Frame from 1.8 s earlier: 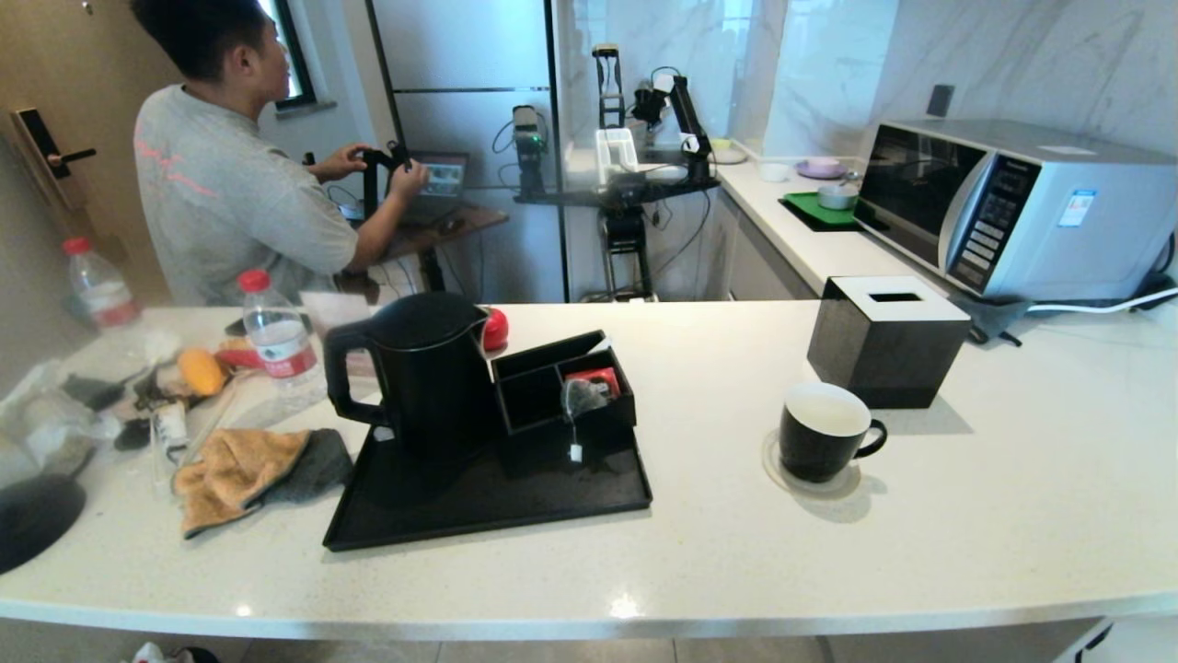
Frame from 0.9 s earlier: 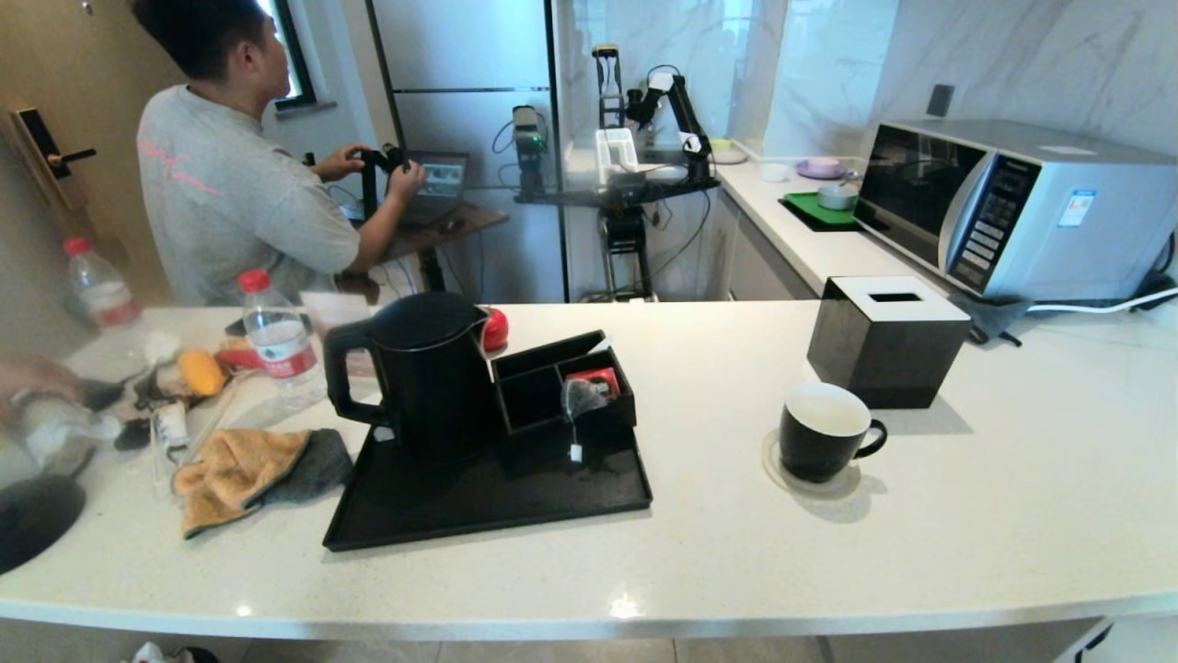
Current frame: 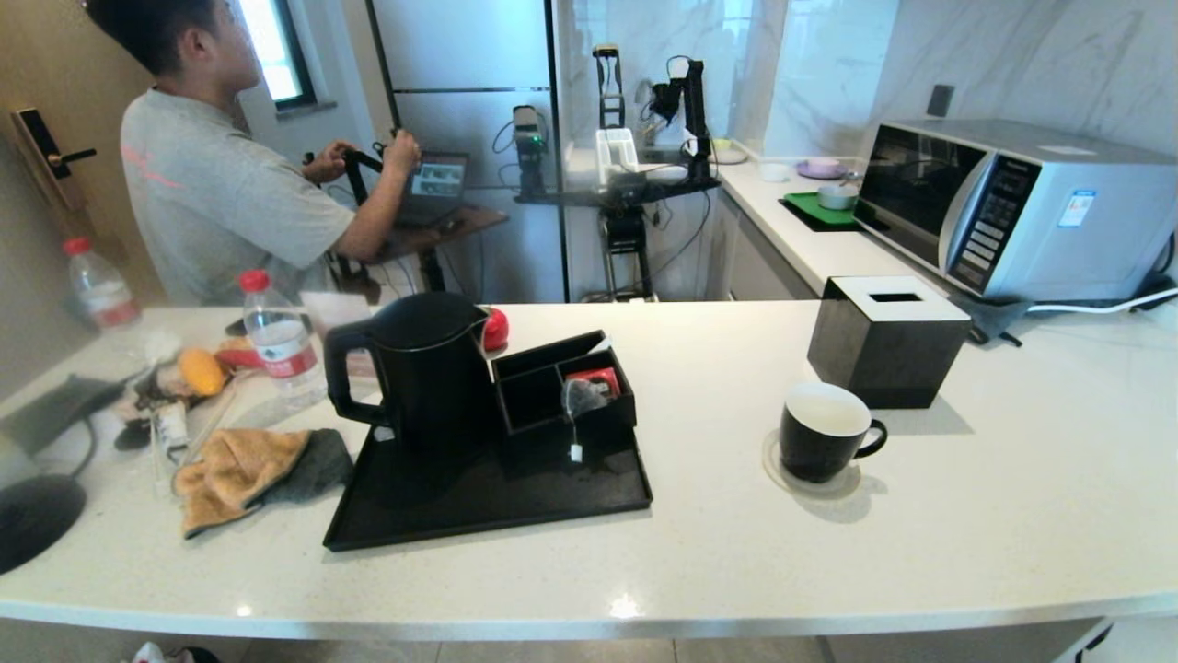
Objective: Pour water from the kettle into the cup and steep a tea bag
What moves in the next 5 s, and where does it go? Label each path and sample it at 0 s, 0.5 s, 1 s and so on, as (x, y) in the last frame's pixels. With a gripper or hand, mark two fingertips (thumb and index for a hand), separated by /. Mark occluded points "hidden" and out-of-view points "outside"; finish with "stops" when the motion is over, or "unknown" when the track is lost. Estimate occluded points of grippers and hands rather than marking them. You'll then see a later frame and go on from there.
black electric kettle: (418, 379) (368, 377) (344, 376) stops
black tray: (491, 470) (443, 467) (418, 466) stops
black tea organizer box: (563, 398) (518, 397) (495, 396) stops
hand on the left: (348, 162)/(355, 149) (329, 162)/(336, 149) (317, 162)/(326, 149) (317, 162)/(326, 149) (317, 162)/(326, 149) (318, 162)/(327, 149) (324, 160)/(334, 147) (334, 156)/(346, 144) (345, 152)/(357, 140) (335, 155)/(349, 143) (322, 160)/(337, 147)
hand on the right: (390, 142)/(403, 131) (363, 131)/(375, 126) (350, 133)/(363, 131) (352, 134)/(365, 132) (357, 137)/(369, 135) (359, 135)/(372, 131) (364, 131)/(377, 125) (373, 128)/(387, 122) (382, 126)/(396, 118) (388, 136)/(402, 126) (393, 148)/(406, 135)
robot's left gripper: outside outside outside outside outside outside outside (61, 455)/(65, 455) (95, 465)/(177, 455) (149, 443)/(247, 430) (175, 419)/(270, 409)

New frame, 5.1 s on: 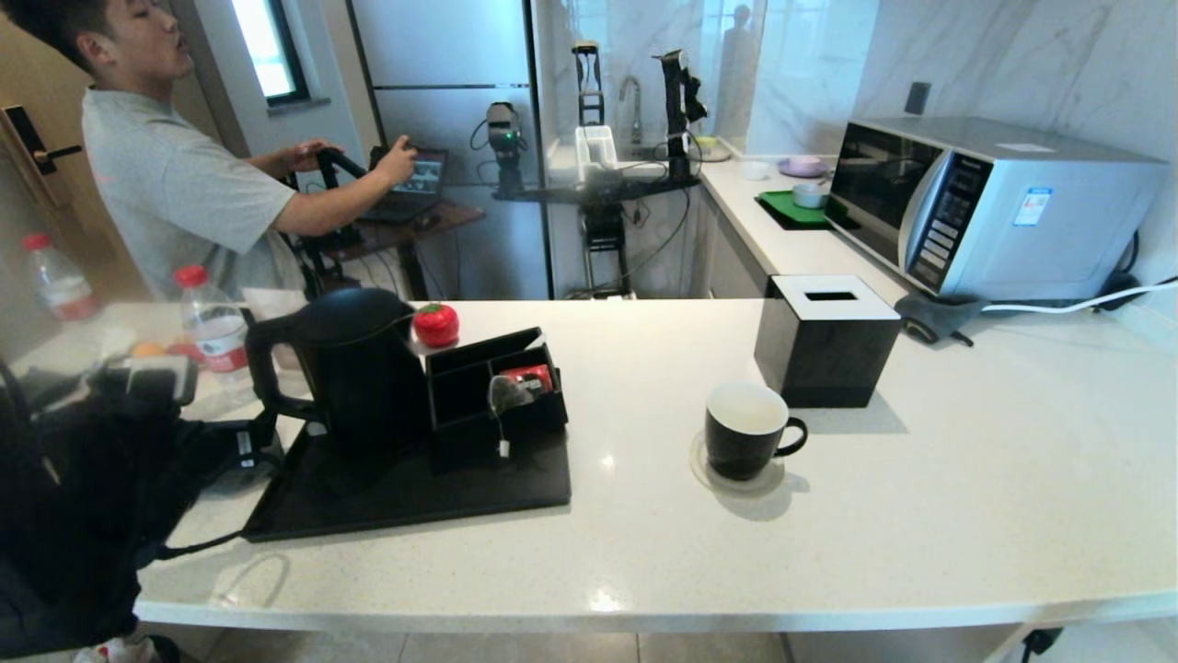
robot's left gripper: (178, 416)/(272, 406) (199, 396)/(290, 388) (208, 385)/(297, 377) (220, 366)/(307, 361) (227, 357)/(312, 352) (229, 344)/(314, 340) stops

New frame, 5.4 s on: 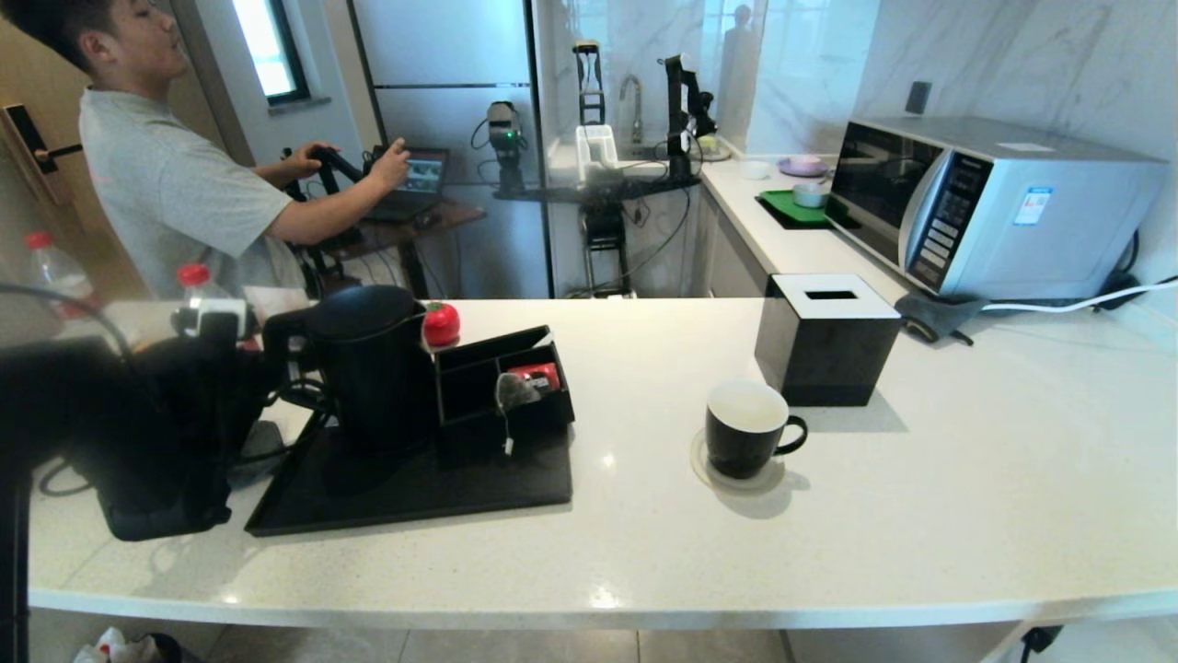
black electric kettle: (359, 370) (356, 369) (350, 367) (349, 366) (345, 365) (337, 357) (326, 342) (336, 334) (384, 336) (441, 343) (488, 344)
hand on the left: (320, 164)/(333, 149) (321, 163)/(335, 149) (333, 160)/(347, 148) (344, 160)/(357, 149) (345, 160)/(360, 149) (344, 160)/(358, 149) (339, 159)/(354, 148) (332, 160)/(347, 147) (326, 162)/(339, 147) stops
hand on the right: (390, 151)/(403, 138) (392, 141)/(405, 128) (407, 138)/(419, 127) (418, 140)/(431, 129) (423, 140)/(436, 129) (422, 138)/(435, 127) (415, 134)/(428, 123) (398, 135)/(411, 127) (394, 142)/(408, 141) (379, 141)/(394, 139) (369, 140)/(384, 136)
robot's left gripper: (234, 336)/(319, 333) (255, 336)/(303, 335) (269, 337)/(288, 336) (270, 336)/(289, 335) (267, 331)/(287, 331) (250, 323)/(271, 320) (232, 306)/(254, 303) (241, 285)/(263, 283) (295, 280)/(317, 280) (360, 279)/(381, 280) (404, 274)/(425, 277)

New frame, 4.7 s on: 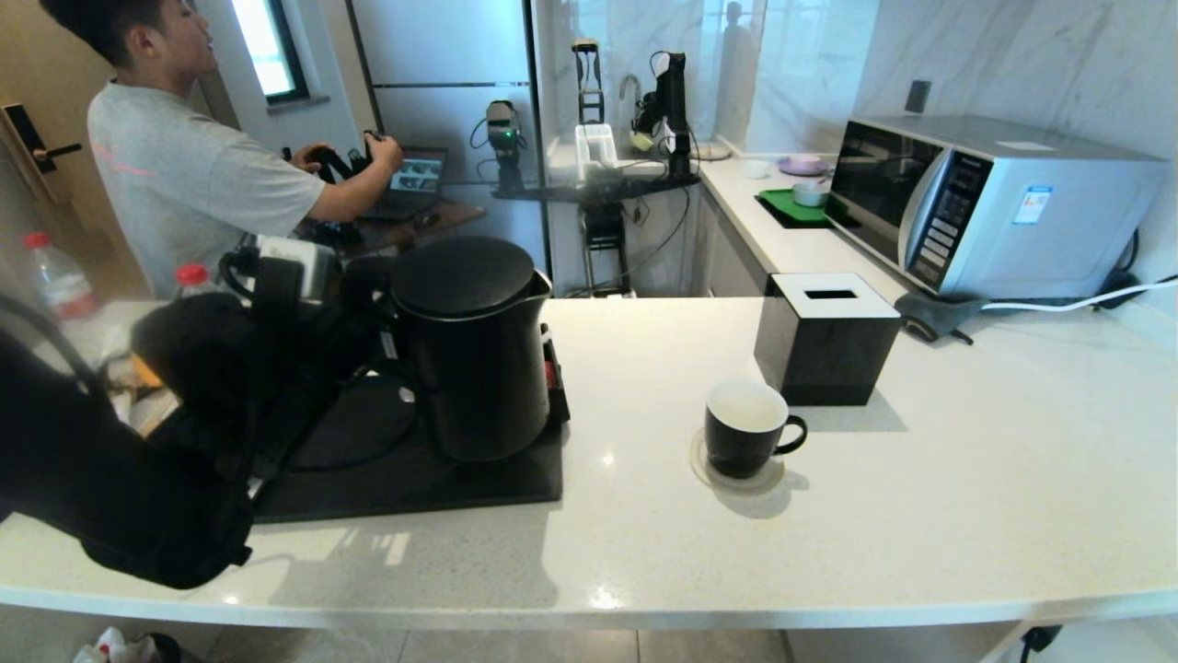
black electric kettle: (460, 346) (502, 343) (544, 341) (581, 345) (602, 354) (605, 364) (609, 374) (612, 373) stops
hand on the right: (372, 140)/(387, 136) (368, 140)/(383, 135) (370, 136)/(385, 132) (381, 132)/(396, 128) (389, 132)/(404, 129) (391, 134)/(406, 134) (392, 136)/(409, 138) (404, 142)/(418, 149) (415, 149)/(427, 160) (422, 150)/(434, 163) (428, 149)/(438, 162)
robot's left gripper: (374, 277)/(395, 279) (417, 272)/(438, 275) (447, 263)/(469, 265) (482, 260)/(504, 263) (504, 274)/(525, 279) (509, 282)/(530, 287) (527, 291)/(547, 298) (540, 296)/(559, 303) (547, 291)/(564, 299) (546, 282)/(563, 291) (552, 282)/(569, 292)

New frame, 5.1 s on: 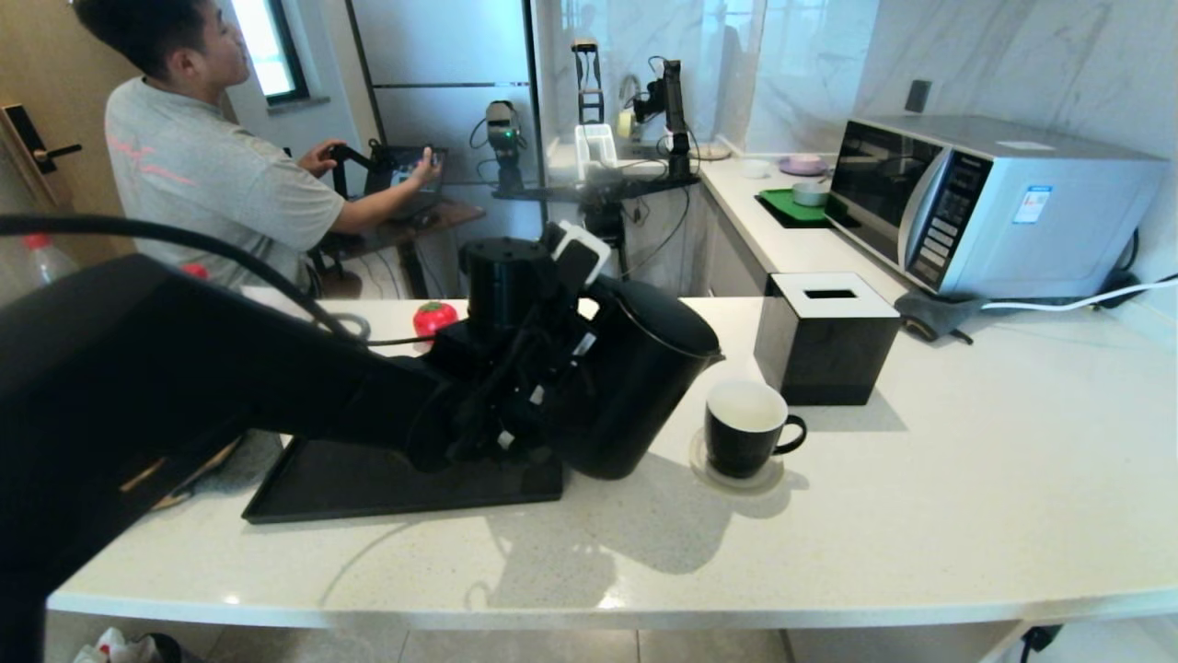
hand on the right: (429, 149)/(438, 162) (434, 149)/(445, 162) (434, 148)/(445, 161) (433, 146)/(444, 159) (422, 143)/(435, 153) (402, 137)/(418, 142) (384, 135)/(402, 135) (383, 144)/(401, 146) (386, 147)/(403, 150) (388, 144)/(404, 147) (387, 134)/(403, 138)
robot's left gripper: (552, 283)/(569, 293) (561, 275)/(578, 286) (578, 277)/(594, 288) (582, 277)/(598, 289) (580, 277)/(595, 290) (580, 276)/(594, 289) (579, 273)/(592, 287) (579, 265)/(592, 279) (582, 259)/(595, 274) (587, 257)/(599, 272) (594, 256)/(606, 272)

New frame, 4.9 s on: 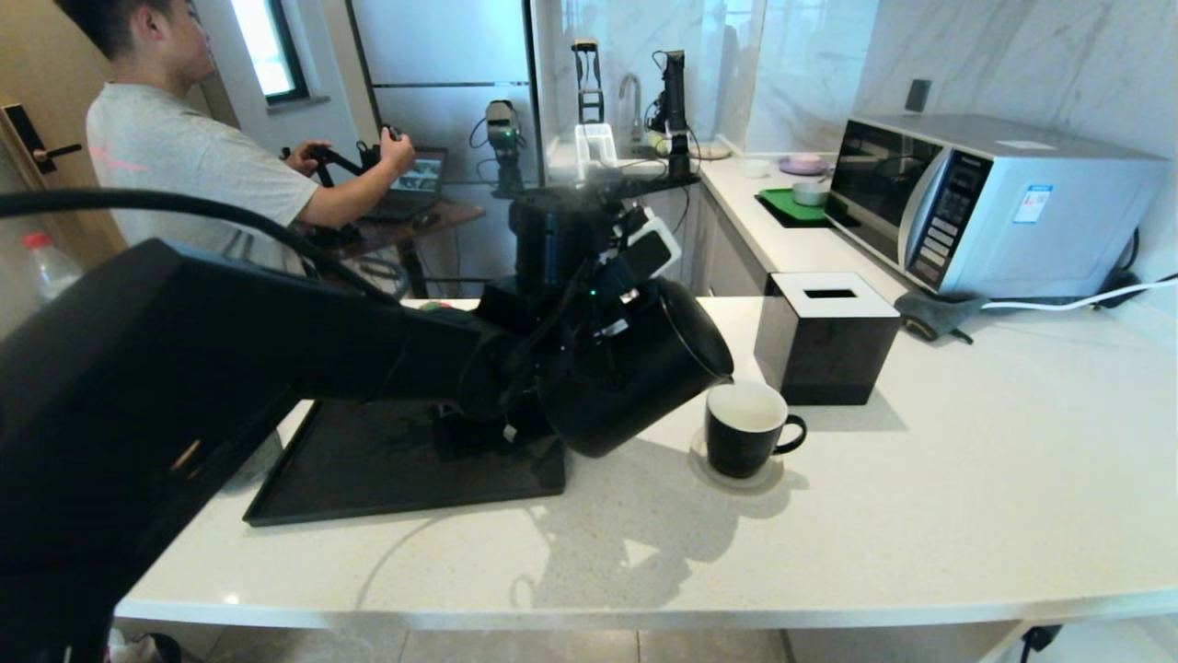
hand on the left: (318, 162)/(331, 145) (319, 164)/(332, 149) (322, 161)/(337, 146) (330, 160)/(345, 145) (339, 160)/(354, 145) (344, 160)/(359, 146) (348, 162)/(363, 147) (352, 162)/(366, 147) (349, 162)/(363, 147) (331, 160)/(343, 144) (324, 160)/(337, 144)
hand on the right: (387, 131)/(403, 134) (387, 143)/(403, 144) (389, 134)/(404, 128) (395, 127)/(407, 117) (402, 128)/(413, 116) (409, 133)/(420, 122) (411, 133)/(422, 124) (412, 134)/(425, 125) (409, 129)/(421, 120) (397, 122)/(408, 111) (392, 125)/(405, 114)
robot's left gripper: (594, 254)/(606, 270) (595, 256)/(606, 272) (596, 259)/(607, 276) (600, 253)/(611, 270) (600, 253)/(612, 270) (603, 254)/(613, 270) (609, 253)/(620, 270) (611, 255)/(622, 271) stops

